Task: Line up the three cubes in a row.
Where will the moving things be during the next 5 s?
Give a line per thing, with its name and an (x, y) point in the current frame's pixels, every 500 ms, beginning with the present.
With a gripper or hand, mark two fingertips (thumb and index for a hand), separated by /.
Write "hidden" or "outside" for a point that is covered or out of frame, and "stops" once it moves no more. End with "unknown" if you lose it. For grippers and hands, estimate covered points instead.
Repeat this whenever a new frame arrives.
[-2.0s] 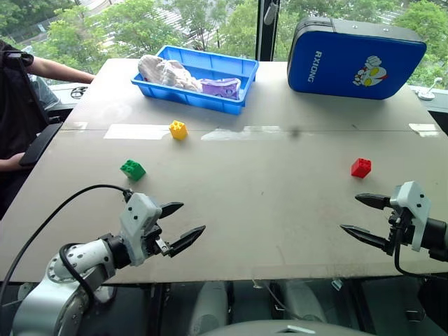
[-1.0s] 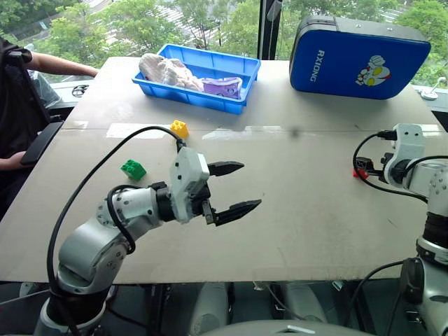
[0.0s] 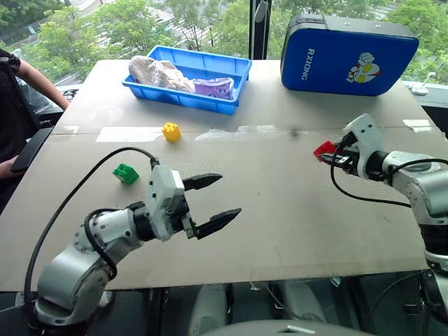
red cube: (326, 152) (278, 181) (273, 183) (272, 183) (273, 183) (272, 182) (273, 181) stops
green cube: (126, 174) (129, 172) (129, 172) (129, 172) (129, 172) (127, 173) (129, 172) (131, 171) (133, 170) (134, 170) (158, 171)
left gripper: (223, 176)/(242, 209) (195, 199)/(213, 232) (193, 200)/(212, 234) (194, 199)/(214, 232) (169, 178)/(196, 198) (189, 189)/(209, 217) (196, 204)/(213, 239) (168, 195)/(191, 221) (122, 171)/(153, 181) (125, 162)/(148, 171) (158, 164)/(171, 174)
right gripper: (326, 147)/(318, 155) (275, 171)/(274, 188) (270, 174)/(272, 190) (268, 172)/(272, 195) (268, 160)/(270, 192) (270, 168)/(268, 191) (268, 170)/(269, 189) (267, 162)/(267, 189) (275, 154)/(271, 192) (290, 162)/(282, 205) (298, 169)/(288, 211)
human hand on the left: (18, 156)/(21, 169) (22, 150)/(22, 167) (19, 158)/(23, 168) (18, 159)/(23, 169) (20, 158)/(26, 169) (16, 157)/(20, 171) (16, 152)/(21, 167) (17, 149)/(22, 165) (16, 148)/(22, 163) (17, 150)/(23, 164) (23, 154)/(30, 165)
human hand on the right: outside outside outside outside (69, 110)/(74, 107) (62, 115)/(68, 113) (59, 120)/(66, 117) (62, 118)/(69, 115) (67, 114)/(74, 112) (52, 124)/(51, 126) (34, 139)/(21, 148)

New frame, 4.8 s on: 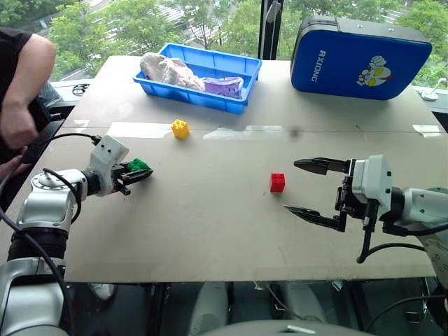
green cube: (139, 169) (187, 174) (225, 181) (228, 182) (230, 183) stops
yellow cube: (180, 129) (180, 129) (180, 129) (180, 129) (180, 129) (182, 127) (182, 126) (190, 154) (188, 172) (184, 181) (183, 180)
left gripper: (139, 163)/(153, 171) (188, 167)/(198, 180) (227, 172)/(233, 190) (216, 155)/(224, 174) (204, 139)/(215, 158) (177, 120)/(193, 129) (178, 124)/(189, 130) (187, 151)/(193, 161) (185, 166)/(189, 179) (182, 173)/(184, 188) (181, 170)/(181, 192)
right gripper: (293, 163)/(283, 206) (306, 177)/(296, 218) (316, 188)/(305, 226) (315, 188)/(303, 226) (314, 187)/(302, 225) (314, 183)/(300, 220) (314, 181)/(300, 217) (310, 183)/(297, 221) (306, 187)/(294, 228) (303, 190)/(294, 232) (304, 189)/(295, 232)
human hand on the left: (25, 150)/(30, 165) (21, 159)/(31, 165) (18, 165)/(31, 166) (16, 166)/(30, 166) (14, 167)/(28, 167) (14, 164)/(28, 161) (10, 165)/(25, 158) (12, 168)/(24, 159) stops

